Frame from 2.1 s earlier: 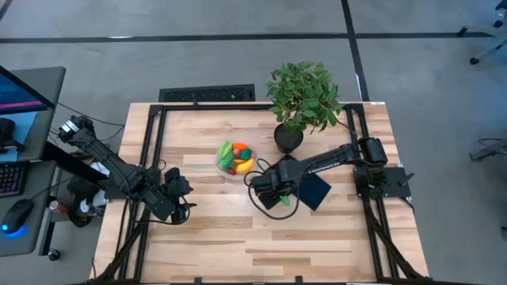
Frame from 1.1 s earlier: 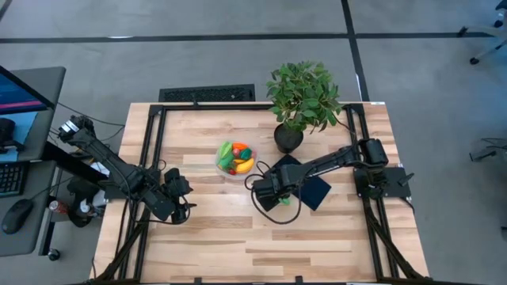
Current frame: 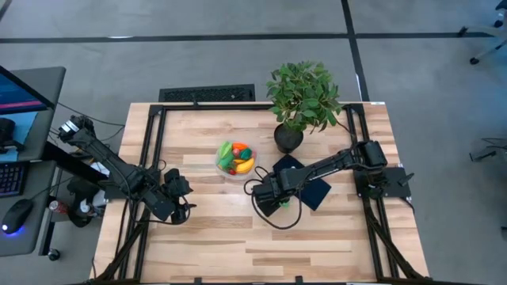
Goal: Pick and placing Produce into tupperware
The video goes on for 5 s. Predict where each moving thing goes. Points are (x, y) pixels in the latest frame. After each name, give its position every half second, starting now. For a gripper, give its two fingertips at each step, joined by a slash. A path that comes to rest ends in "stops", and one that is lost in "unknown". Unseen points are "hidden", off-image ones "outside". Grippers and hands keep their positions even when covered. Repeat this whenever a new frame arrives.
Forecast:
robot's right gripper: (275, 202)/(282, 196) (275, 202)/(282, 196) (274, 206)/(281, 199) (273, 207)/(280, 200) (273, 207)/(280, 199) (273, 206)/(278, 200) (273, 206)/(278, 200) (267, 204)/(271, 200) (258, 203)/(262, 198) (249, 189)/(252, 184) (242, 170)/(246, 166)

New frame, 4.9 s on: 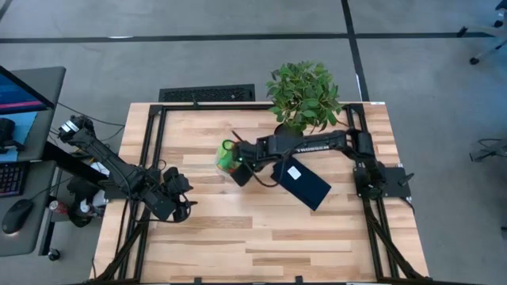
robot's left gripper: (193, 189)/(197, 202) (194, 187)/(197, 201) (194, 186)/(198, 199) (194, 186)/(198, 199) (194, 186)/(198, 199) (197, 186)/(201, 199) (206, 188)/(207, 203) (206, 185)/(204, 203) (192, 183)/(187, 203) (202, 159)/(199, 178) (185, 150)/(184, 168)
robot's right gripper: (244, 173)/(248, 169) (238, 164)/(242, 161) (237, 166)/(242, 162) (237, 166)/(242, 162) (238, 170)/(245, 162) (239, 176)/(245, 165) (238, 193)/(241, 180) (232, 200)/(233, 184) (237, 195)/(237, 177) (254, 190)/(254, 173) (277, 180)/(277, 165)

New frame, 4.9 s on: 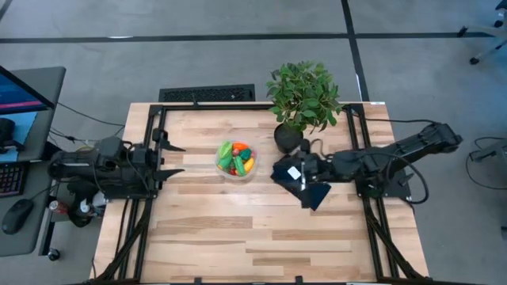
robot's left gripper: (188, 151)/(186, 169) (183, 149)/(182, 165) (184, 148)/(184, 164) (184, 147)/(184, 163) (187, 152)/(187, 168) (188, 155)/(188, 170) (194, 155)/(194, 170) (190, 152)/(191, 167) (197, 160)/(196, 174) (198, 156)/(199, 170) (199, 164)/(198, 179)
robot's right gripper: (272, 182)/(272, 166) (295, 172)/(296, 159) (315, 170)/(311, 157) (317, 169)/(314, 158) (315, 170)/(314, 161) (316, 168)/(315, 159) (316, 168)/(315, 159) (315, 166)/(315, 157) (314, 167)/(314, 157) (311, 159)/(313, 151) (313, 177)/(311, 166)

